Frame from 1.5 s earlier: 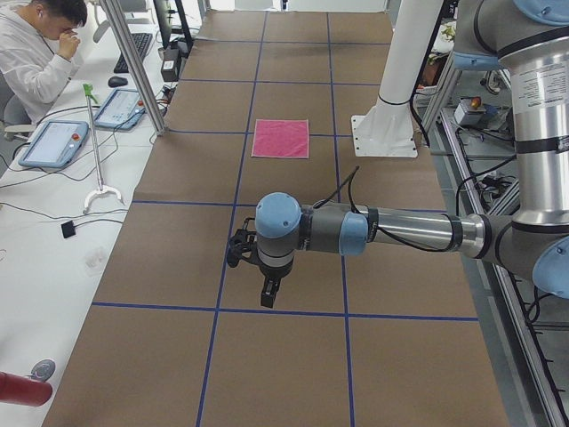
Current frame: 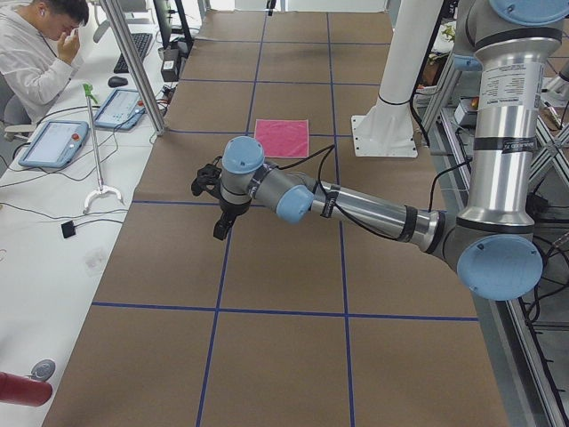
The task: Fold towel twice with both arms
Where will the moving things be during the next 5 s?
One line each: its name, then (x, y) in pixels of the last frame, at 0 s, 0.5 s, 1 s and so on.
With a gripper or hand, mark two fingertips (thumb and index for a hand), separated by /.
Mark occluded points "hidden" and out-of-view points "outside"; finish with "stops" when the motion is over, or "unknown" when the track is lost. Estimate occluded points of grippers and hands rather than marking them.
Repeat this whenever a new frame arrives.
robot's left gripper: (222, 237)/(238, 213) (239, 208)/(247, 184) (256, 187)/(257, 163) (273, 167)/(269, 145) (289, 156)/(281, 136) (296, 150)/(287, 132) (298, 150)/(288, 133) (298, 150)/(288, 133) (298, 151)/(288, 134) stops
robot's right gripper: (272, 18)/(271, 12) (269, 38)/(271, 34) (278, 60)/(284, 58) (285, 77)/(293, 77) (290, 93)/(301, 93) (293, 106)/(306, 106) (296, 114)/(308, 113) (300, 119)/(309, 117) (302, 122)/(310, 121) (305, 123)/(308, 122) (305, 121)/(305, 121)

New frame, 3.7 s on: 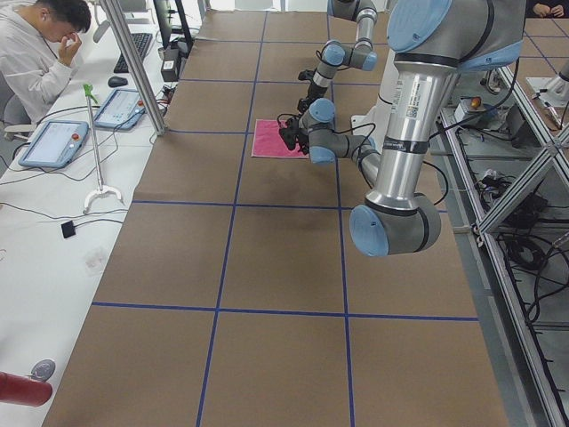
hand on the left: (65, 37)/(74, 35) (65, 37)/(73, 35) (65, 37)/(73, 35) (62, 38)/(69, 36) (57, 40)/(62, 38) (52, 42)/(55, 39) (49, 64)/(53, 64) (47, 91)/(51, 94) (45, 116)/(49, 121) (44, 118)/(46, 123) (42, 119)/(44, 125)
robot's left gripper: (298, 151)/(288, 134) (299, 152)/(288, 134) (298, 152)/(289, 136) (299, 150)/(293, 141) (303, 154)/(297, 144) stops
robot's right gripper: (301, 120)/(310, 118) (303, 123)/(309, 121) (306, 122)/(306, 122) (304, 121)/(304, 121) (301, 119)/(301, 119) (297, 116)/(298, 116) stops

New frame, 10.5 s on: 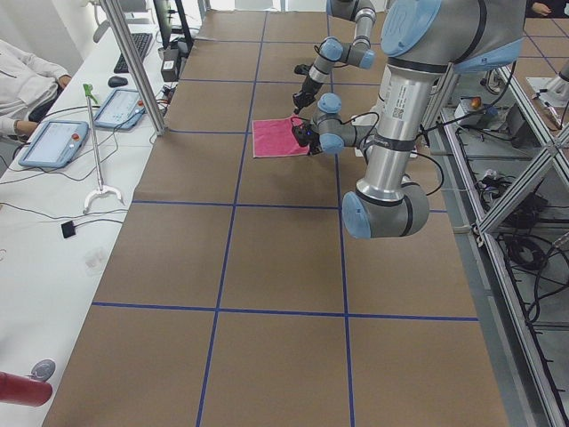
robot's left gripper: (309, 154)/(305, 147) (309, 154)/(305, 146) (309, 155)/(305, 147) (308, 153)/(306, 150) (307, 149)/(306, 149) (306, 142)/(306, 141) (303, 134)/(303, 133) (295, 132)/(295, 132) (287, 132)/(287, 131) (281, 136)/(281, 135) (278, 138)/(278, 138)
robot's right gripper: (297, 115)/(297, 115) (297, 115)/(297, 115) (297, 115)/(297, 115) (297, 115)/(297, 115) (297, 115)/(297, 115) (301, 112)/(301, 112) (305, 110)/(305, 110) (296, 107)/(296, 107) (287, 106)/(287, 106) (282, 105)/(282, 105) (278, 108)/(278, 108)

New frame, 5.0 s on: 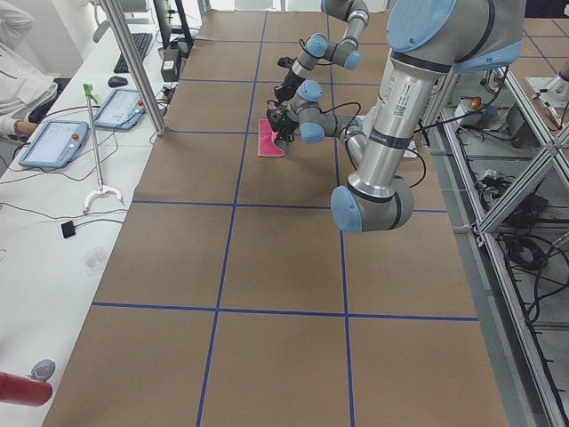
hand on the right: outside outside outside outside (40, 65)/(47, 66) (51, 74)/(57, 75) (62, 83)/(68, 85) stops
robot's left gripper: (278, 138)/(278, 138) (276, 138)/(276, 138) (274, 141)/(274, 141) (273, 142)/(273, 142) (272, 143)/(272, 142) (266, 144)/(264, 140) (260, 148)/(256, 137) (269, 149)/(262, 131) (279, 155)/(272, 137) (284, 158)/(275, 141) (282, 157)/(274, 143)
robot's right gripper: (277, 108)/(278, 108) (276, 107)/(276, 107) (275, 107)/(275, 107) (273, 111)/(273, 111) (271, 111)/(271, 111) (267, 109)/(270, 109) (262, 107)/(274, 106) (260, 102)/(270, 98) (255, 85)/(262, 78) (254, 68)/(256, 59) (254, 64)/(255, 55)

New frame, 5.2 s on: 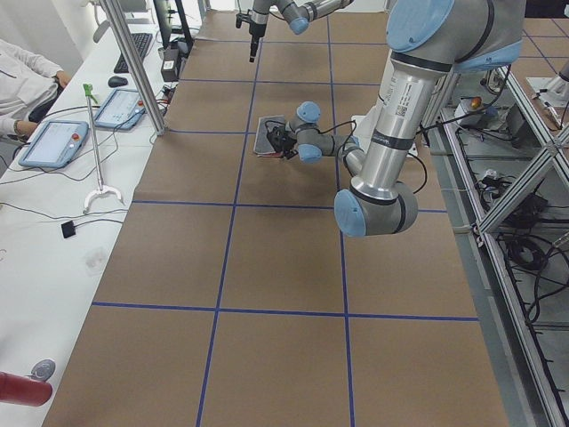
pink and grey towel: (269, 136) (269, 136) (270, 136) (271, 137) (273, 139) (275, 140) (274, 135) (274, 131) (272, 127) (269, 124) (265, 122)
hand on the left: (38, 125)/(37, 131) (38, 125)/(37, 131) (38, 121)/(40, 125) (38, 117)/(45, 115) (39, 115)/(47, 113) (39, 117)/(46, 118) (40, 118)/(44, 121) stops
robot's left gripper: (282, 157)/(274, 144) (282, 155)/(275, 144) (281, 155)/(275, 146) (278, 152)/(278, 151) (281, 150)/(281, 149) (283, 147)/(283, 147) (280, 132)/(280, 132) (276, 116)/(276, 116) (275, 111)/(275, 111) (269, 108)/(269, 108) (263, 107)/(262, 106)

